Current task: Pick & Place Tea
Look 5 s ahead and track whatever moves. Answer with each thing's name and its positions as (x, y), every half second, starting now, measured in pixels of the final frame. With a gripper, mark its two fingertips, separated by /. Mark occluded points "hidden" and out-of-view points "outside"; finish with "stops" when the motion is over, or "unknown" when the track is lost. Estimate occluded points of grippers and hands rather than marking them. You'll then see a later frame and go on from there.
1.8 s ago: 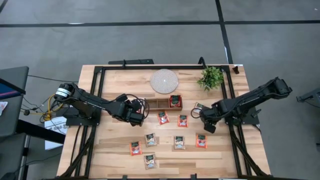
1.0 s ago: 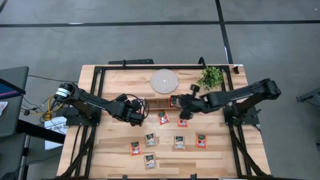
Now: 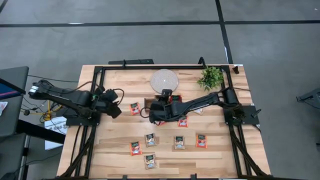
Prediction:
robot's right gripper: (159, 96)/(159, 96) (162, 95)/(162, 95) (162, 94)/(162, 94) (163, 95)/(163, 95) (163, 93)/(163, 93) (163, 92)/(163, 92) (163, 92)/(163, 91) (164, 92)/(165, 90) (164, 92)/(165, 90) (160, 102)/(160, 101) (158, 99)/(158, 99)

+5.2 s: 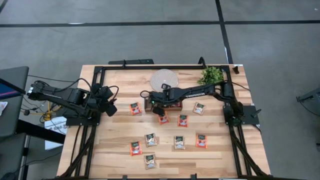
robot's right gripper: (158, 99)/(158, 99) (162, 101)/(162, 101) (157, 98)/(157, 98) (164, 93)/(164, 93) (164, 99)/(164, 99) (165, 98)/(165, 98) (167, 90)/(167, 90) (160, 105)/(161, 100) (160, 109)/(160, 103) stops

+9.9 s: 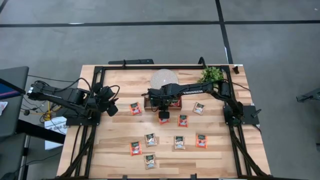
robot's right gripper: (161, 109)/(161, 107) (160, 107)/(160, 106) (162, 103)/(162, 103) (163, 99)/(163, 99) (162, 99)/(162, 99) (164, 100)/(164, 100) (164, 102)/(164, 102) (165, 98)/(165, 98) (165, 97)/(165, 97) (165, 96)/(165, 94) (171, 91)/(171, 88)

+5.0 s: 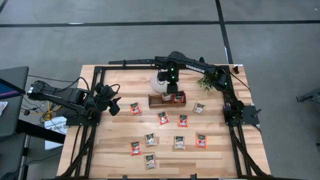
robot's left gripper: (119, 93)/(121, 97) (119, 95)/(122, 99) (120, 95)/(123, 99) (123, 99)/(126, 103) (126, 100)/(129, 104) stops
robot's right gripper: (171, 91)/(171, 88) (191, 97)/(191, 94) (197, 105)/(198, 102) (200, 106)/(202, 104) (201, 105)/(203, 102) (201, 106)/(202, 104) (201, 106)/(201, 106) (201, 107)/(201, 106) (201, 106)/(203, 104) (200, 109)/(202, 106) (202, 109)/(203, 108)

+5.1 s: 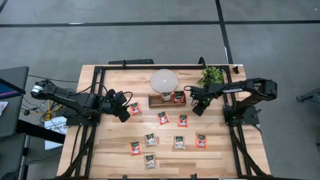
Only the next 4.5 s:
robot's right gripper: (202, 109)/(203, 108) (204, 105)/(204, 105) (196, 99)/(196, 99) (171, 93)/(171, 93) (166, 93)/(166, 93) (166, 91)/(166, 91) (165, 91)/(165, 91) (166, 90)/(166, 90) (166, 92)/(166, 90) (169, 90)/(169, 87)

